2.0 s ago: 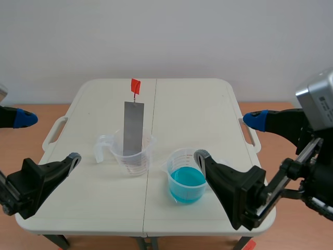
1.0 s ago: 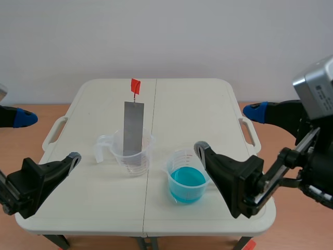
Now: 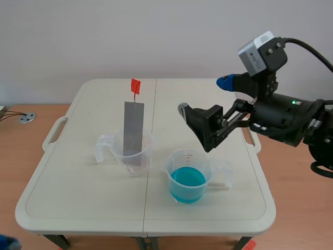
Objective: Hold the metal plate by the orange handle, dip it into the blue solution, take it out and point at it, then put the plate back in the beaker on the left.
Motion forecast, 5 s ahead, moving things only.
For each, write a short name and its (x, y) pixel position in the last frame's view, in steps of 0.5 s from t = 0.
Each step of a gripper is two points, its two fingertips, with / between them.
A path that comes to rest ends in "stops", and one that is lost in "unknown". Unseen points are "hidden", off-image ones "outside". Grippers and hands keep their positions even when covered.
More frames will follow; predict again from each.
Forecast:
metal plate with orange handle: (133, 129) (133, 129) (133, 129) (133, 129) (133, 129) (133, 129) (131, 128) (128, 124) (121, 122) (111, 123) (112, 101)
robot's left gripper: (15, 249)/(15, 249) outside outside outside outside outside outside outside outside outside outside
robot's right gripper: (186, 106)/(221, 84) (163, 100)/(195, 84) (138, 93)/(170, 78) (117, 99)/(149, 84) (121, 99)/(144, 86) (114, 96)/(133, 85) (123, 91)/(125, 90) (120, 85)/(121, 85) (109, 92)/(109, 91) (96, 85)/(96, 85) (97, 52)/(97, 51)

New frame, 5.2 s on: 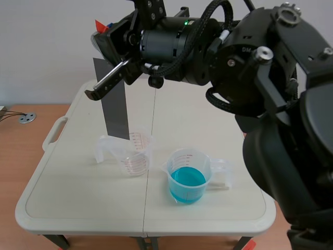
metal plate with orange handle: (112, 92) (127, 90) (162, 96) (196, 102) (198, 102) (199, 102) (199, 101) (199, 101) (199, 101) (199, 101) (199, 104)
robot's left gripper: outside outside outside (10, 203)/(10, 203) (53, 151)/(53, 151) (104, 148)/(104, 148) (132, 144)/(132, 144) (153, 142)/(153, 142) (162, 139)/(162, 139) (155, 134)/(155, 134) (72, 125)/(72, 125)
robot's right gripper: (100, 39)/(100, 38) (115, 30)/(116, 29) (152, 49)/(153, 49) (195, 46)/(195, 46) (200, 45)/(201, 44) stops

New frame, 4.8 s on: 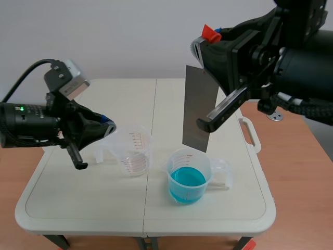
metal plate with orange handle: (199, 101) (199, 109) (197, 126) (194, 139) (196, 156) (196, 157) (196, 157) (196, 157) (196, 157) (196, 153) (198, 143)
robot's left gripper: (111, 127)/(111, 127) (7, 131)/(7, 131) outside outside outside stops
robot's right gripper: (200, 45)/(201, 44) (200, 54)/(200, 53) (198, 79)/(199, 79) (197, 100)/(198, 99) (198, 123)/(199, 123) (198, 126)/(198, 125) (198, 126)/(198, 125) (198, 126)/(198, 125) (198, 126)/(198, 125) (198, 125)/(198, 125) (198, 111)/(199, 111)

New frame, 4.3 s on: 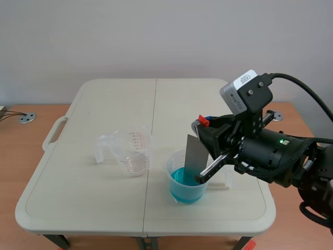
metal plate with orange handle: (196, 157) (197, 147) (199, 138) (200, 128) (193, 116) (188, 103) (185, 98) stops
robot's left gripper: outside outside outside outside outside (19, 170)/(19, 170) (76, 155)/(76, 155) (125, 150)/(125, 150) (144, 134)/(144, 134) (141, 137)/(141, 137) (140, 138)/(140, 138)
robot's right gripper: (198, 126)/(198, 125) (198, 120)/(199, 119) (199, 106)/(199, 106) (200, 86)/(200, 86) (189, 75)/(189, 75) (186, 49)/(186, 49) (183, 36)/(184, 36) stops

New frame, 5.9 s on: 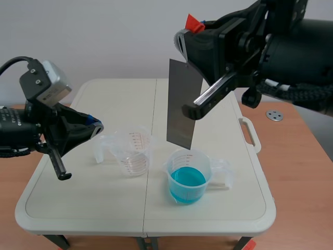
metal plate with orange handle: (184, 96) (185, 87) (162, 58) (145, 57) (141, 69) (120, 89) (120, 103) (123, 103) (124, 112) (127, 130) (131, 139)
robot's left gripper: (101, 127)/(101, 127) (49, 141)/(49, 141) outside outside outside outside stops
robot's right gripper: (184, 38)/(184, 38) (184, 27)/(184, 27) outside outside (132, 15)/(133, 15) (114, 37)/(115, 37) (112, 56)/(112, 56) (113, 57)/(113, 57) (115, 69)/(116, 68) (123, 98)/(123, 98) (124, 105)/(125, 105)

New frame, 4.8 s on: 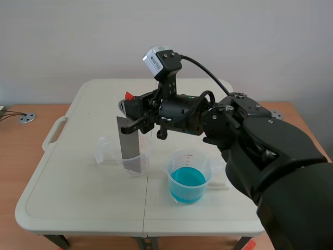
metal plate with orange handle: (130, 141) (133, 137) (138, 135) stops
robot's left gripper: outside outside outside outside outside outside (17, 94)/(55, 124) (36, 87)/(72, 118) stops
robot's right gripper: (125, 105)/(125, 105) (118, 112)/(132, 105) (122, 107)/(155, 95) (147, 89)/(180, 77) (185, 107)/(220, 85) (213, 132)/(249, 107) (218, 152)/(258, 120) stops

